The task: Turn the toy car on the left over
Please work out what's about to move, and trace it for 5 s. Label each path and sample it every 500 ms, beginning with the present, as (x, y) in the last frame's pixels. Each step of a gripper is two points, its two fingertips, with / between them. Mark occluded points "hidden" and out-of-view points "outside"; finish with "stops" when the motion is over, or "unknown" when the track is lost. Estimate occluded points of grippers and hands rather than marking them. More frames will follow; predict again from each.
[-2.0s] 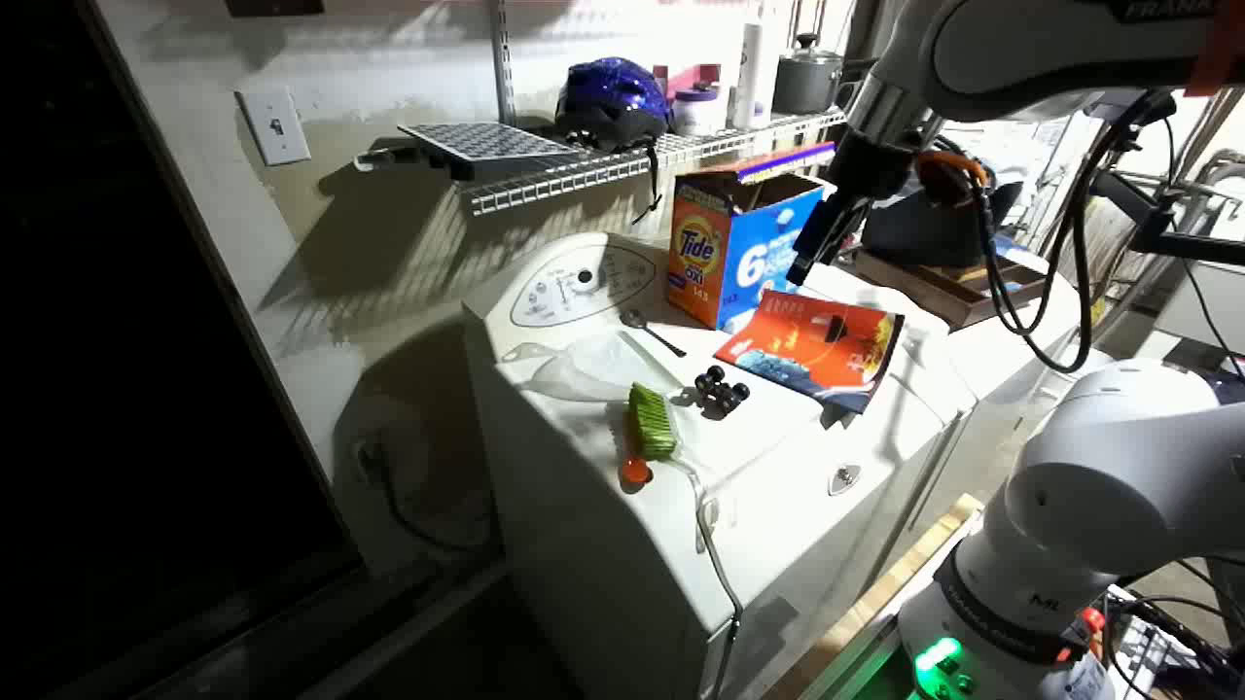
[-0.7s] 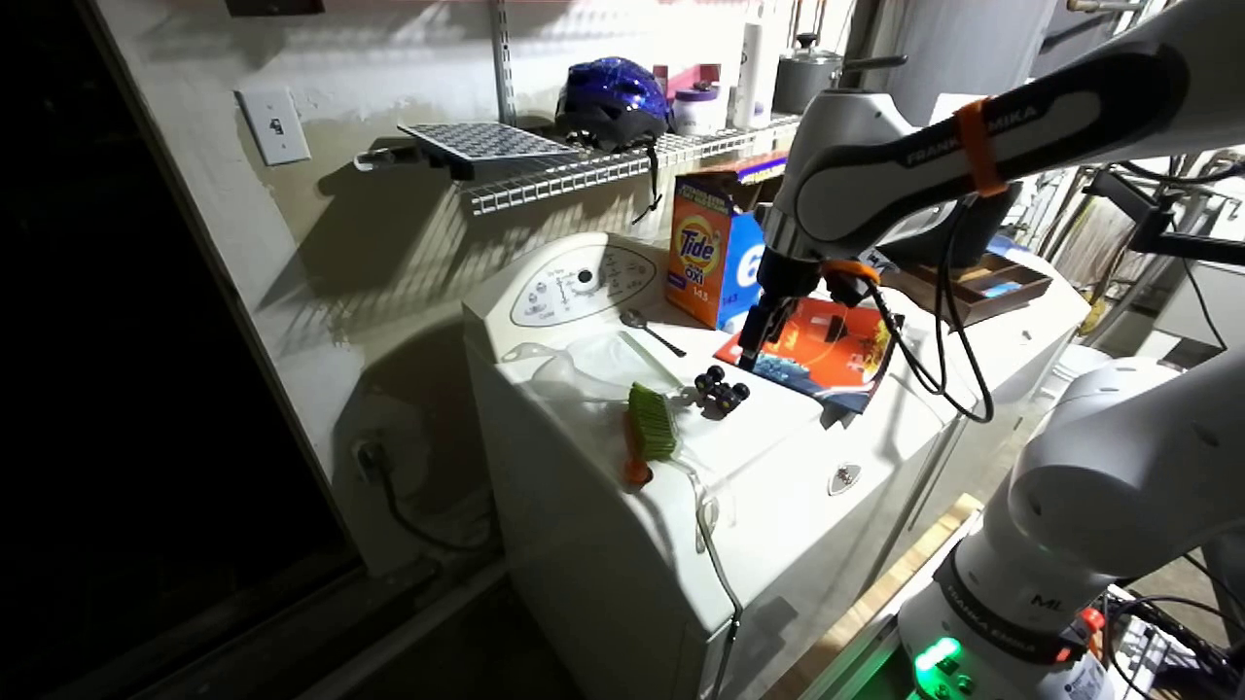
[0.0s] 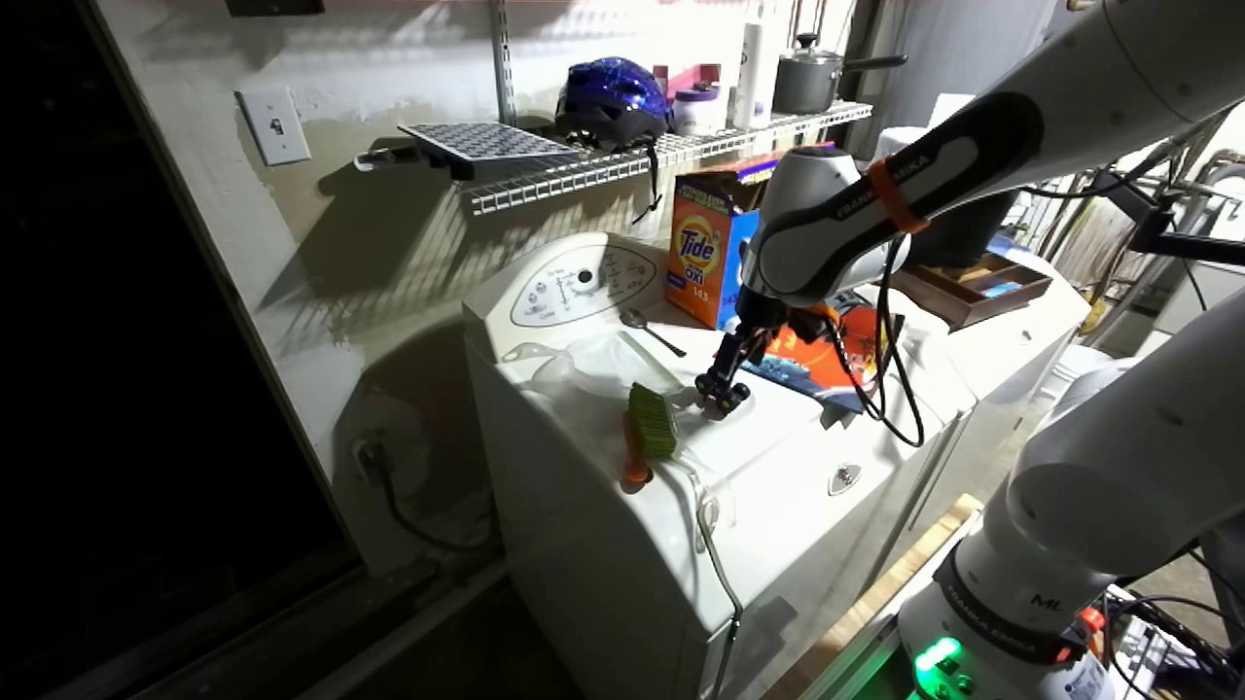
toy car with black wheels: (722, 393) (722, 393) (722, 393) (739, 404) (766, 426) (761, 425) (755, 424) (745, 407) (741, 387) (738, 395) (735, 403)
gripper: (753, 363)/(724, 386) (751, 386)/(722, 408) (745, 396)/(719, 415) (751, 402)/(733, 416) (786, 406)/(765, 416) (790, 420)/(766, 421) (784, 421)/(756, 417) (773, 411)/(744, 400) (767, 399)/(738, 384) (751, 390)/(723, 368) (752, 419)/(721, 398)

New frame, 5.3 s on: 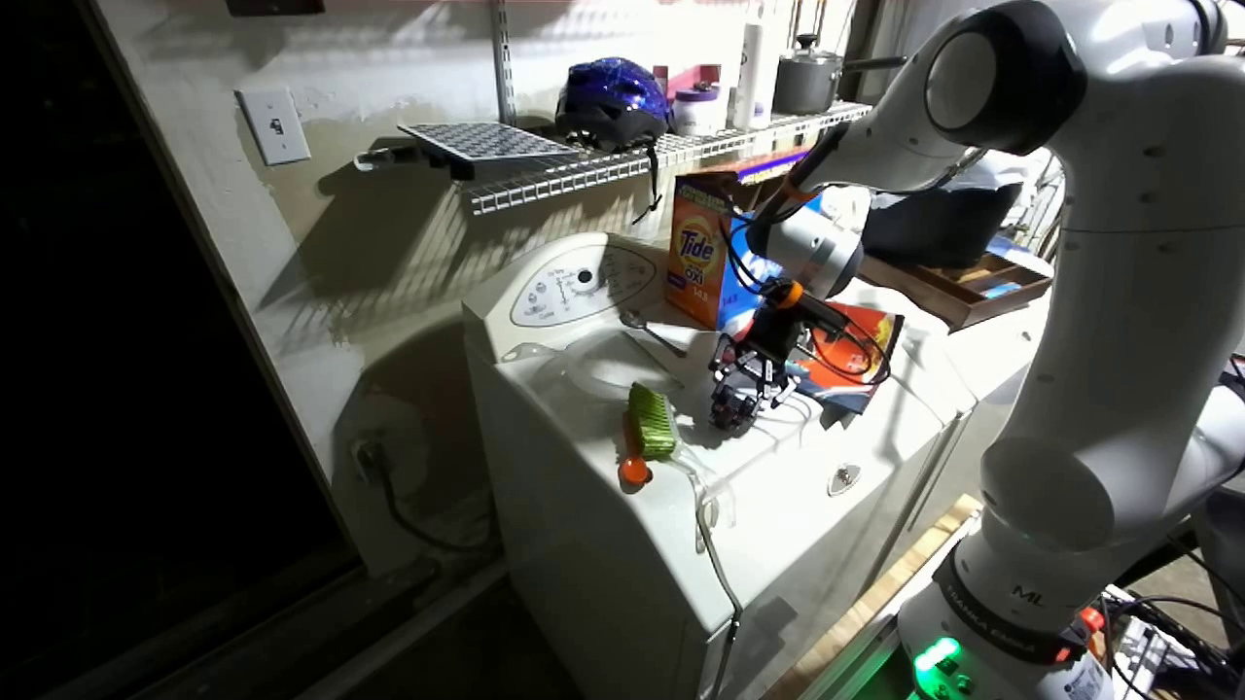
toy car with black wheels: (733, 408) (737, 403) (744, 399) (751, 396) (750, 389) (750, 396) (752, 409) (755, 414) (763, 416) (769, 418) (775, 415)
gripper: (752, 421)/(720, 402) (757, 410)/(725, 392) (762, 407)/(730, 389) (768, 408)/(736, 391) (769, 400)/(735, 383) (774, 403)/(739, 385) (777, 417)/(741, 400) (778, 418)/(742, 403) (785, 419)/(748, 406) (792, 420)/(755, 410) (798, 415)/(760, 408)

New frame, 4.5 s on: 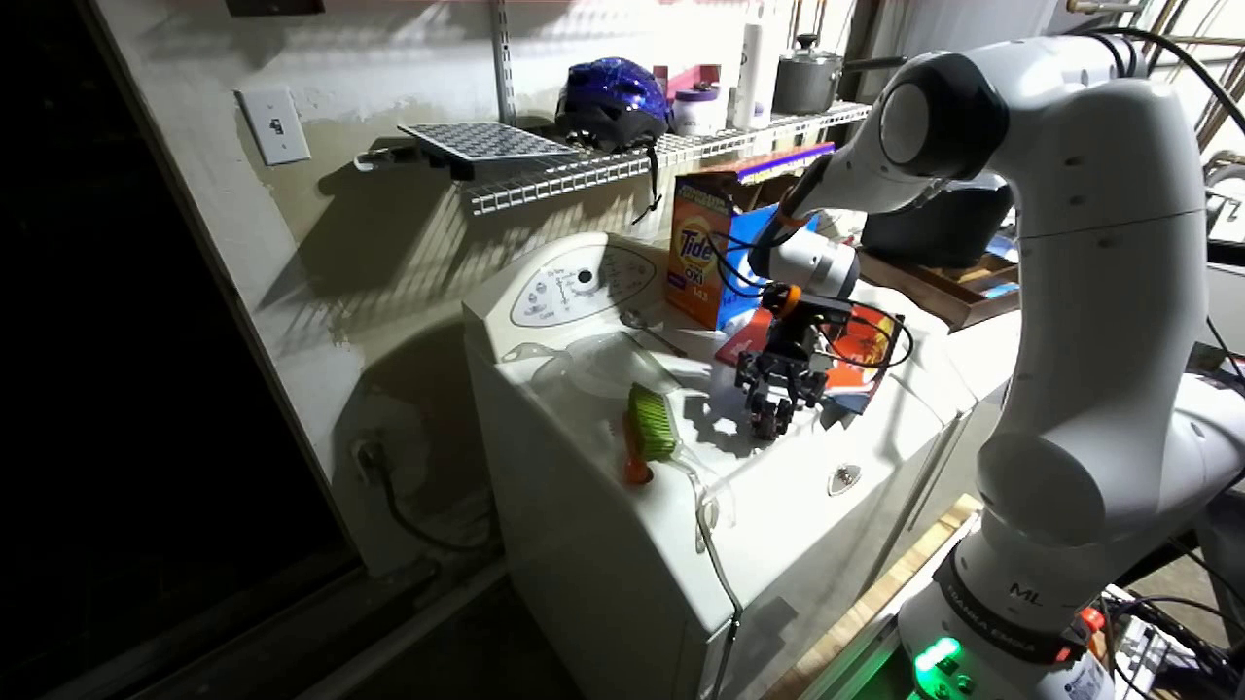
toy car with black wheels: (768, 418) (775, 416) (780, 411) (787, 407) (795, 403) (806, 399) (825, 399) (832, 397) (836, 400) (826, 393) (812, 382)
gripper: (792, 420)/(754, 410) (797, 415)/(759, 408) (804, 411)/(765, 406) (810, 404)/(773, 401) (818, 401)/(780, 399) (828, 398)/(791, 396) (845, 398)/(808, 396) (854, 397)/(817, 396) (859, 389)/(822, 388) (861, 378)/(826, 377) (843, 371)/(809, 370)

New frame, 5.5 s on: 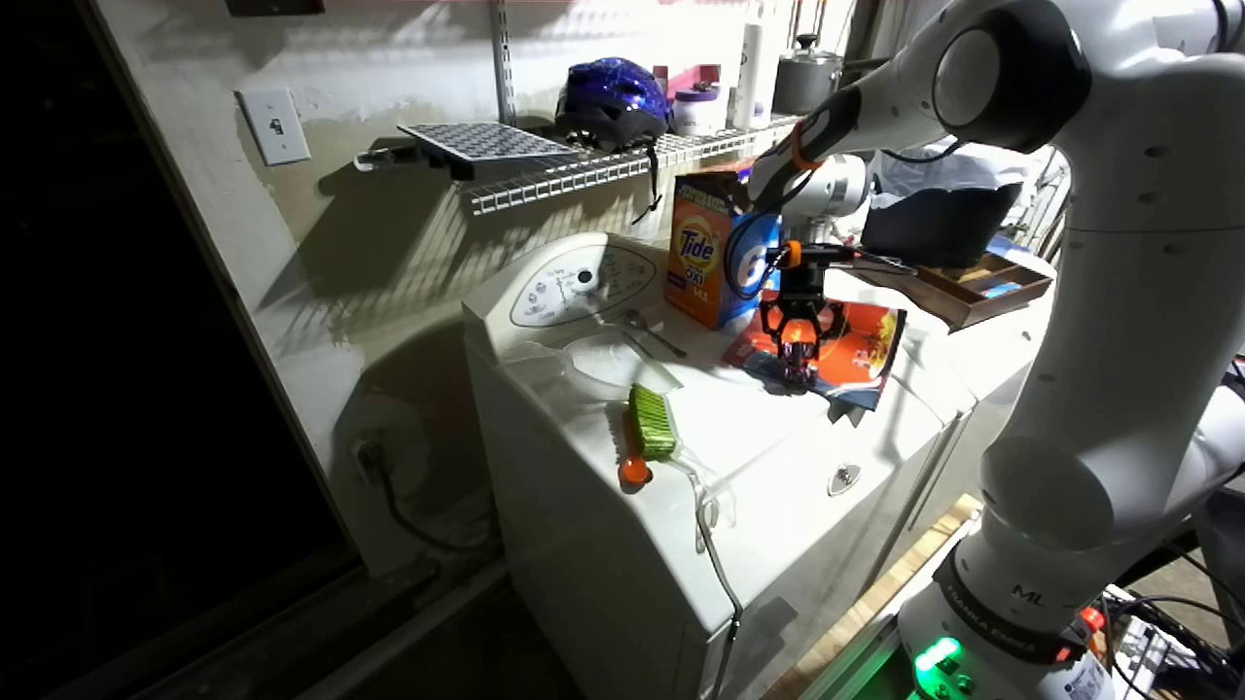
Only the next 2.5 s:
toy car with black wheels: (800, 371) (787, 375) (778, 375) (764, 380) (751, 384) (739, 387)
gripper: (818, 361)/(785, 360) (804, 367)/(772, 368) (794, 362)/(764, 368) (773, 368)/(744, 376) (762, 380)/(736, 390) (745, 373)/(713, 389)

